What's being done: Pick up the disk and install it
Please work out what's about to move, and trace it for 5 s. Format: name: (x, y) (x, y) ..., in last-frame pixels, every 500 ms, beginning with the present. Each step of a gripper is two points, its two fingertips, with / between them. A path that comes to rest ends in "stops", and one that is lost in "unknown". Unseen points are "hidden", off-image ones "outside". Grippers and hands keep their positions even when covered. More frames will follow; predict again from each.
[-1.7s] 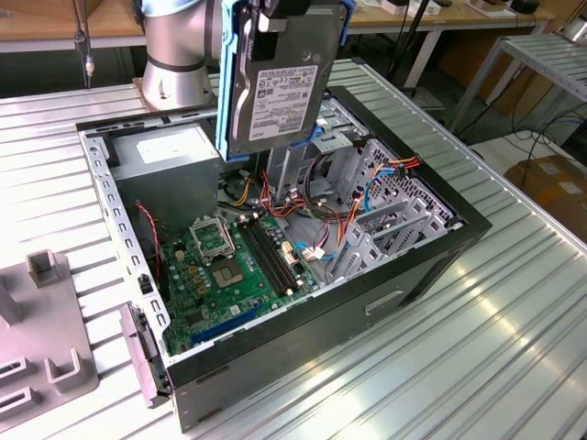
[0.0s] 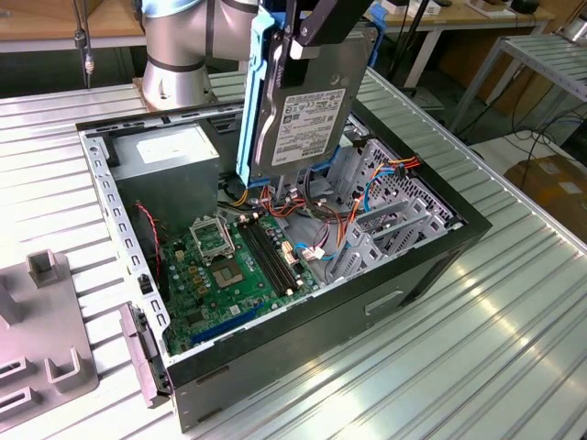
hard disk in blue caddy: (306, 100) (315, 102) (324, 101) (332, 100) (338, 102) (348, 112) (364, 117) (384, 119) (399, 119) (414, 117) (423, 125)
black two-finger gripper: (293, 85)/(286, 72) (303, 87)/(295, 74) (313, 87)/(305, 74) (323, 85)/(314, 73) (329, 89)/(320, 76) (342, 99)/(332, 87) (363, 105)/(351, 92) (388, 106)/(375, 93) (407, 107)/(393, 94) (426, 106)/(411, 93) (441, 113)/(426, 100)

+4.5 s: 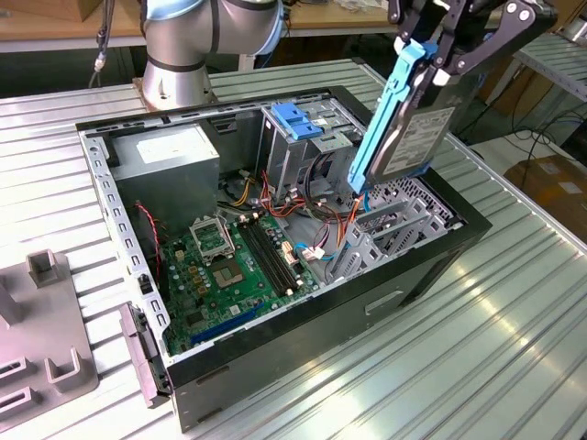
hard disk in blue caddy: (414, 117) (423, 125) (430, 132) (432, 140) (427, 150) (421, 158) (418, 159) (415, 165) (413, 169) (412, 172) (410, 174)
black two-finger gripper: (426, 106)/(411, 93) (441, 113)/(426, 100) (451, 121)/(435, 108) (452, 130)/(436, 117) (445, 142)/(430, 130) (439, 151)/(425, 138) (436, 153)/(422, 140) (432, 158)/(418, 145) (429, 163)/(416, 150) (428, 166)/(414, 153) (426, 169)/(412, 156)

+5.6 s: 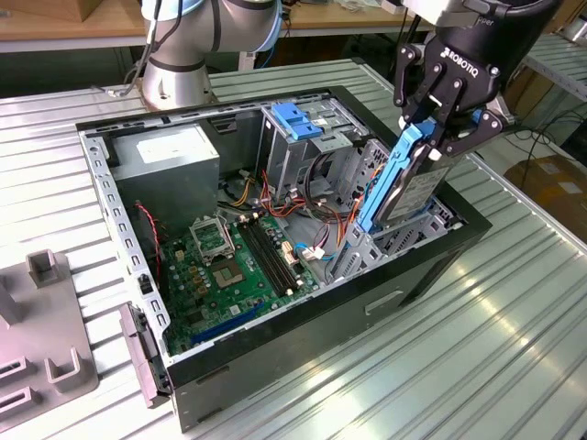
hard disk in blue caddy: (408, 178) (406, 181) (404, 185) (402, 188) (400, 192) (397, 196) (395, 199) (392, 203) (390, 206) (387, 213) (379, 225)
black two-finger gripper: (424, 172)/(410, 160) (421, 176)/(408, 164) (419, 179)/(406, 167) (417, 183)/(404, 171) (414, 187)/(402, 175) (411, 191)/(399, 179) (408, 195)/(396, 183) (405, 199)/(394, 187) (403, 203)/(391, 192) stops

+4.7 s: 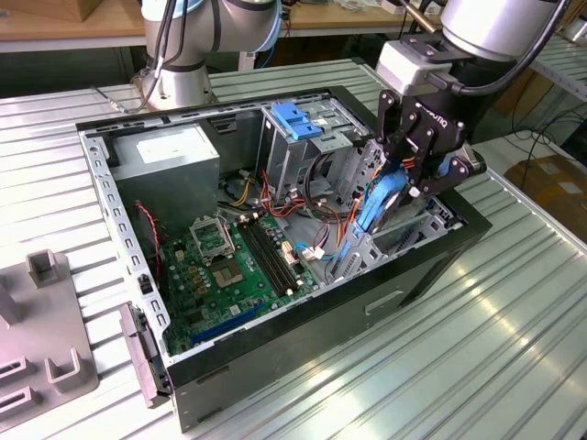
hard disk in blue caddy: (385, 215) (375, 232) (370, 242) stops
black two-finger gripper: (404, 204)/(390, 191) (400, 203)/(388, 192) (396, 200)/(389, 194) (395, 198)/(390, 194) (396, 197)/(391, 193) (397, 196)/(392, 193) (401, 195)/(397, 192) (406, 195)/(402, 191) (412, 194)/(407, 190) (418, 191)/(414, 187) (426, 187)/(421, 184)

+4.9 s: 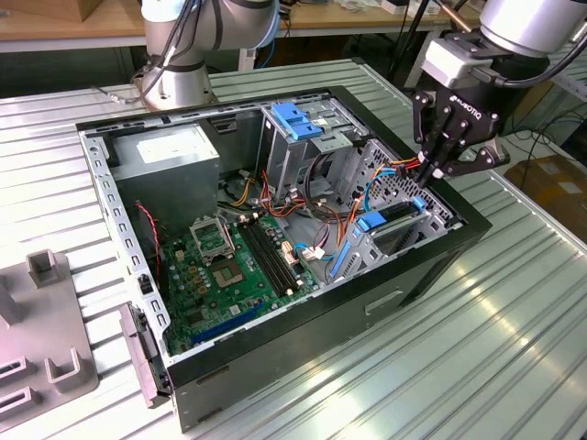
black two-finger gripper: (425, 188)/(420, 184) (431, 184)/(426, 180) (433, 179)/(429, 175) (432, 177)/(428, 173) (431, 175)/(426, 171) (429, 171)/(423, 168) (426, 168)/(420, 165) (423, 164)/(416, 161) (419, 161)/(413, 158) stops

